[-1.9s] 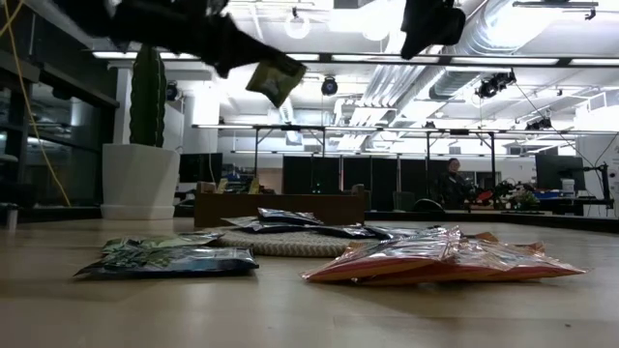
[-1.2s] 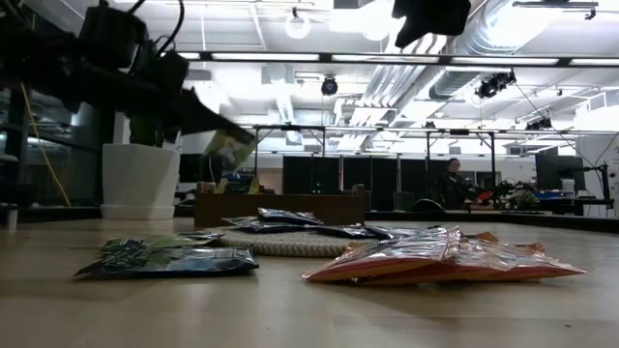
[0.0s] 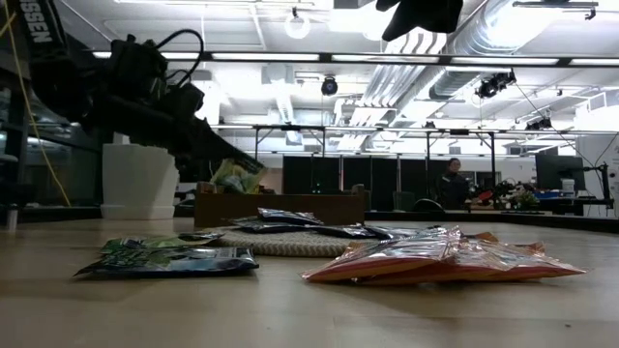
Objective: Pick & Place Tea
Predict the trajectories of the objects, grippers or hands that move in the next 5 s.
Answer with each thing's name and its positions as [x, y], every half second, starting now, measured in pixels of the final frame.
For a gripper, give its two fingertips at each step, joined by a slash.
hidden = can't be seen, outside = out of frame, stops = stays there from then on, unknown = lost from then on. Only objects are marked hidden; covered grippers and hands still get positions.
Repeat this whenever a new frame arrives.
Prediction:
green and yellow tea packet: [237, 181] [236, 187] [235, 193] [235, 197] [235, 197] [235, 197] [235, 197] [235, 197] hidden hidden hidden
green and yellow tea packet: [161, 245] [161, 245] [161, 245] [161, 245] [161, 245] [161, 245] [161, 245] [159, 246] [155, 248] [133, 256] [133, 256]
dark blackcurrant tea packet: [168, 262] [168, 262] [168, 262] [168, 262] [168, 262] [168, 262] [168, 262] [169, 262] [169, 263] [193, 272] [193, 272]
robot's left gripper: [241, 155]/[241, 155] [237, 164]/[239, 162] [244, 130]/[243, 120] [211, 130]/[204, 123] [139, 153]/[127, 144] [121, 178]/[109, 171] [123, 184]/[111, 178] [121, 184]/[108, 178] [116, 188]/[103, 182] [67, 186]/[49, 175] [106, 223]/[82, 200]
robot's right gripper: [381, 12]/[386, 39] [381, 12]/[386, 39] [372, 16]/[381, 41] [292, 53]/[300, 65] [176, 114]/[176, 114] [150, 175]/[150, 175] [145, 201]/[145, 201] [141, 220]/[141, 220] [152, 253]/[152, 253] [150, 265]/[150, 265] [153, 265]/[153, 265]

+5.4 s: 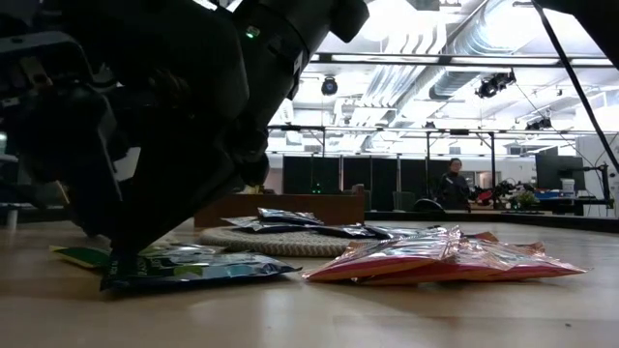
green and yellow tea packet: [133, 256] [129, 258] [124, 259] [120, 260] [116, 261] [114, 262] [115, 261] [117, 260] [121, 255] [117, 254] [109, 258]
dark blackcurrant tea packet: [192, 272] [185, 278] [177, 284] [170, 289] [170, 288] [170, 288] [170, 288] [170, 288] [172, 294] stops
robot's left gripper: [126, 251]/[106, 216] [141, 276]/[129, 241] [137, 275]/[126, 235] [116, 272]/[98, 222] [101, 261]/[88, 231] [103, 257]/[102, 255] [123, 276]/[102, 252] [124, 281]/[88, 246] [137, 281]/[107, 250] [136, 252]/[106, 214] [125, 234]/[85, 181]
robot's right gripper: [150, 268]/[150, 268] [147, 268]/[147, 268] [135, 268]/[135, 268] [109, 258]/[109, 258] [104, 253]/[104, 253] [102, 252]/[102, 252] [97, 254]/[97, 254] [92, 260]/[92, 260] [80, 277]/[80, 277] [72, 257]/[72, 257] [121, 212]/[121, 212]

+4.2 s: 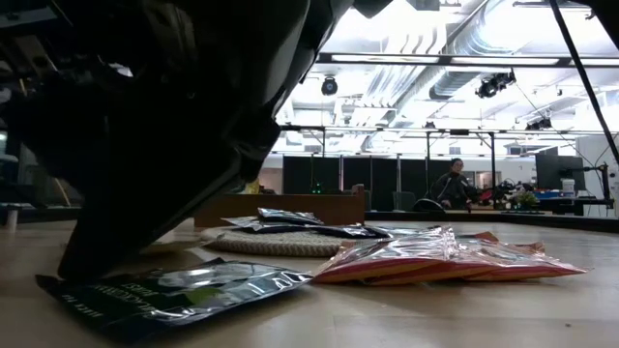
green and yellow tea packet: [121, 252] [114, 256] [106, 259] [83, 259] [68, 257] [72, 244] [82, 237] [94, 237] [138, 219] [220, 140] [222, 73]
robot's left gripper: [141, 260]/[111, 223] [129, 237]/[91, 186] [129, 244]/[95, 198] [111, 258]/[78, 215] [73, 282]/[35, 235] [46, 283]/[2, 228] [65, 279]/[41, 247] [59, 275]/[58, 275] [113, 260]/[113, 259] [217, 131]/[217, 131] [214, 79]/[214, 79]
robot's right gripper: [81, 274]/[81, 274] [73, 172]/[73, 172] [135, 257]/[135, 257] [129, 302]/[129, 302] [128, 283]/[128, 283] [139, 272]/[139, 272] [132, 270]/[132, 270] [129, 264]/[129, 264] [207, 120]/[207, 120] [228, 18]/[228, 18] [239, 15]/[239, 15]

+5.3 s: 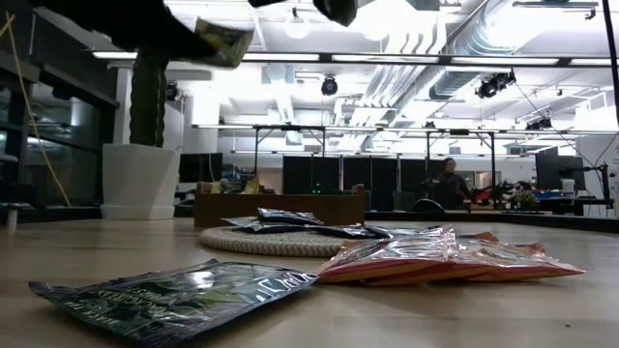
green and yellow tea packet: [221, 43] [219, 6] hidden hidden hidden hidden hidden hidden hidden hidden hidden
robot's left gripper: [215, 50]/[215, 50] [215, 5]/[215, 5] outside outside outside outside outside outside outside outside outside
robot's right gripper: outside/[253, 3] outside/[249, 16] outside outside outside outside outside outside outside outside outside

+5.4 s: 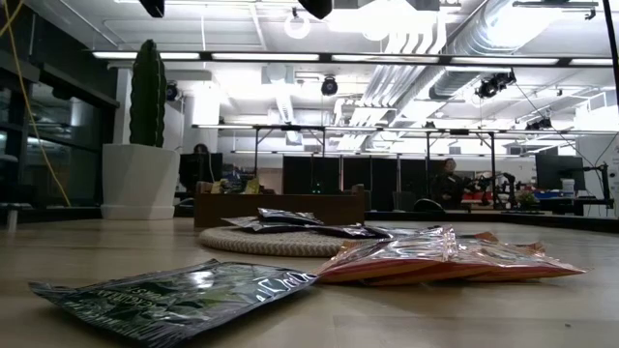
green and yellow tea packet: hidden hidden hidden hidden hidden hidden [246, 136] [238, 154] [230, 173] [229, 184] [232, 190]
robot's left gripper: outside outside outside outside [207, 16]/[207, 16] [236, 96]/[236, 96] [249, 123]/[249, 123] [231, 138]/[231, 138] [228, 161]/[228, 161] [232, 173]/[232, 173] [231, 173]/[234, 169]
robot's right gripper: outside outside outside outside outside/[299, 3] outside outside outside outside outside outside

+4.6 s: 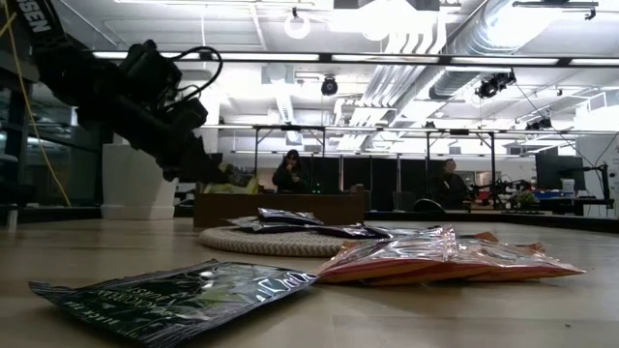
robot's left gripper: [227, 180]/[227, 180] [232, 172]/[235, 166] [241, 124]/[242, 114] [225, 74]/[225, 73] [203, 101]/[203, 101] [228, 120]/[228, 120] [271, 142]/[271, 142] [248, 187]/[248, 187] [243, 193]/[243, 193] [234, 208]/[234, 208] [230, 211]/[230, 211]
robot's right gripper: outside outside outside/[367, 4] [353, 76]/[352, 87] [324, 128]/[327, 135] [318, 138]/[328, 161] [320, 166]/[334, 187] [310, 190]/[326, 211] [299, 202]/[315, 223] [291, 210]/[307, 228] [300, 221]/[301, 221]

